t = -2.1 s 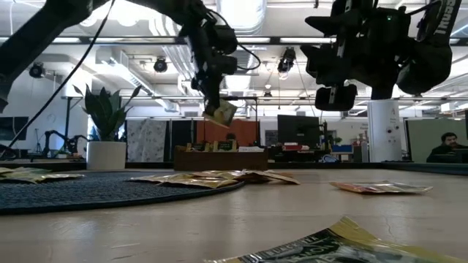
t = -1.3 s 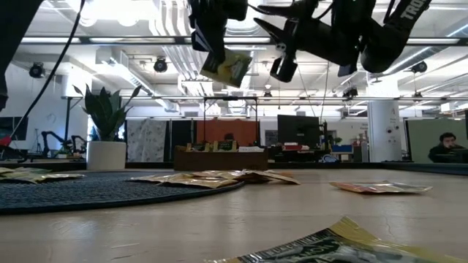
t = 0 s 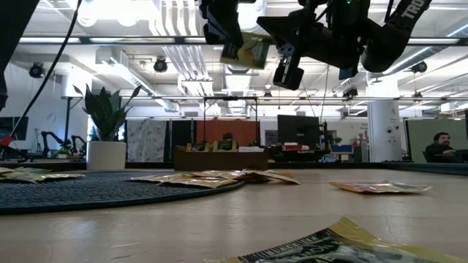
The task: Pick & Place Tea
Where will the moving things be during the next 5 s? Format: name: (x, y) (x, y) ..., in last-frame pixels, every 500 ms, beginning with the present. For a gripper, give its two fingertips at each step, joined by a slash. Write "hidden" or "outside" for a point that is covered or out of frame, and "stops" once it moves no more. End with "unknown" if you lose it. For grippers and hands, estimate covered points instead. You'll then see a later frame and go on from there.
green and yellow tea packet: (246, 51) (216, 101) (189, 114) (161, 127) (175, 106) (188, 84) (210, 78) (231, 68) (218, 76) (224, 77) (226, 74)
robot's left gripper: (238, 47)/(238, 47) (212, 96)/(212, 96) (179, 107)/(179, 107) (160, 115)/(160, 115) (199, 59)/(199, 59) (184, 70)/(184, 70) (206, 69)/(206, 69) (226, 60)/(226, 60) (208, 67)/(208, 67) (222, 67)/(222, 67) (217, 65)/(217, 65)
robot's right gripper: (258, 21)/(258, 21) (264, 8)/(264, 8) (275, 45)/(275, 45) (277, 49)/(277, 49) (264, 65)/(264, 65) (250, 68)/(250, 68) (245, 57)/(245, 69) stops

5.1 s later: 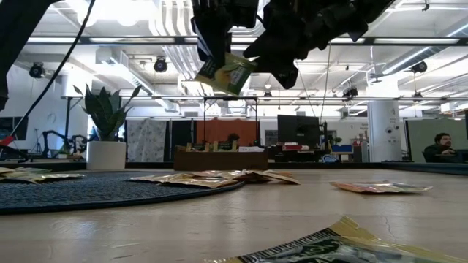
green and yellow tea packet: (226, 74) (227, 73) (228, 72) (230, 71) (234, 55) (237, 39) (240, 31) (240, 33) (231, 53) (228, 86) (225, 120)
robot's left gripper: (220, 65)/(220, 65) (227, 64)/(227, 64) (229, 64)/(229, 63) (224, 49)/(226, 44) (222, 16)/(224, 8) (227, 19)/(228, 9) (232, 29)/(234, 21) (236, 27)/(236, 26) (226, 48)/(226, 48) (213, 106)/(213, 106) (224, 120)/(224, 120)
robot's right gripper: (245, 56)/(245, 69) (249, 67)/(249, 71) (250, 72)/(250, 72) (245, 71)/(245, 71) (252, 41)/(252, 41) (254, 38)/(254, 38) (253, 37)/(253, 37) (253, 38)/(253, 38) (254, 44)/(255, 61) (276, 57)/(279, 78) (279, 63)/(283, 83)

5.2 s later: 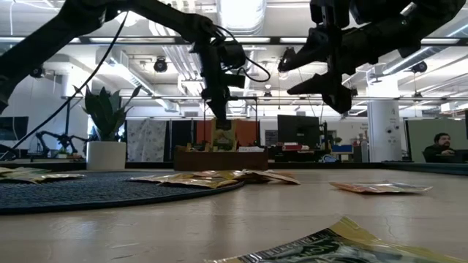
green and yellow tea packet: (224, 135) (221, 145) (221, 149) stops
robot's left gripper: (223, 124)/(223, 124) (218, 136)/(218, 136) (224, 137)/(224, 137) (219, 139)/(219, 141) (224, 99)/(225, 101) (198, 86)/(196, 84) (78, 120)/(79, 121) (171, 110)/(174, 106) (177, 114)/(180, 111) stops
robot's right gripper: (283, 72)/(288, 92) (284, 74)/(289, 94) (284, 74)/(289, 94) (283, 74)/(289, 94) (284, 75)/(289, 95) (335, 117)/(341, 135) (336, 110)/(342, 130) (334, 129)/(346, 147) (315, 113)/(326, 133) stops

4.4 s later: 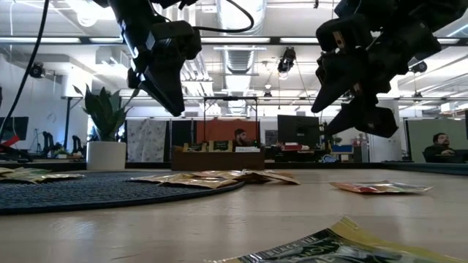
green and yellow tea packet: (336, 256) (336, 256) (336, 256) (336, 256) (336, 256) (336, 256) (336, 256) (336, 256) (336, 256) (336, 256) (318, 234)
robot's left gripper: (178, 113)/(181, 110) (177, 113)/(181, 110) (178, 113)/(181, 110) (187, 103)/(188, 98) (206, 81)/(209, 71) (201, 56)/(204, 43) (236, 40)/(240, 20) (245, 139)/(254, 120) (162, 147)/(171, 138) (147, 143)/(154, 136) (131, 116)/(135, 108)
robot's right gripper: (315, 113)/(326, 133) (315, 113)/(326, 133) (315, 113)/(326, 133) (315, 113)/(326, 133) (313, 110)/(324, 131) (303, 17)/(308, 53) outside/(311, 30) (392, 17)/(386, 81) outside/(410, 150) outside/(408, 204) (316, 230)/(304, 231)

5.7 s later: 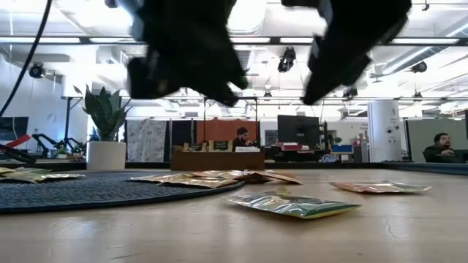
green and yellow tea packet: (292, 205) (296, 205) (306, 203) (323, 197) (327, 191) (324, 181) (319, 144) (307, 77) (290, 27) (291, 23) (292, 23)
robot's left gripper: (234, 97)/(243, 83) (264, 164)/(279, 148) (270, 209)/(286, 197) (287, 206)/(303, 194) (301, 192)/(315, 181) (307, 185)/(322, 173) (274, 135)/(286, 124) (251, 20)/(259, 7) (258, 14)/(266, 1) (249, 33)/(257, 23) (261, 40)/(270, 29)
robot's right gripper: (316, 97)/(312, 107) (317, 137)/(312, 147) (317, 154)/(309, 167) (344, 170)/(341, 192) (348, 167)/(346, 191) (332, 175)/(332, 179) (332, 137)/(332, 137) (315, 51)/(315, 52) (298, 24)/(298, 24) (301, 23)/(301, 23) (297, 15)/(297, 15)

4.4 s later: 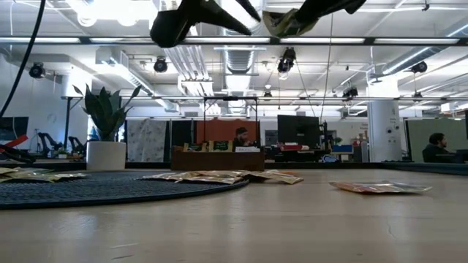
green and yellow tea packet: (290, 23) (292, 23) (293, 20) (292, 8) (289, 3) (290, 6) (284, 19) (281, 25) (283, 22) (282, 24) (279, 31)
robot's left gripper: (250, 32)/(258, 21) (256, 40)/(265, 30) (247, 40)/(255, 30) (268, 25)/(276, 13) (276, 13)/(282, 3) (278, 9)/(278, 9) (268, 24)/(269, 24) (274, 4)/(274, 4) (274, 5)/(274, 5) (272, 8)/(272, 8) (260, 25)/(263, 22)
robot's right gripper: (300, 21)/(300, 22) (299, 18)/(299, 18) (307, 25)/(307, 25) (297, 10)/(297, 10) (293, 1)/(293, 2) (296, 1)/(297, 9) outside outside/(326, 18) (301, 2)/(294, 23) (292, 14)/(288, 29) (291, 26)/(291, 26)

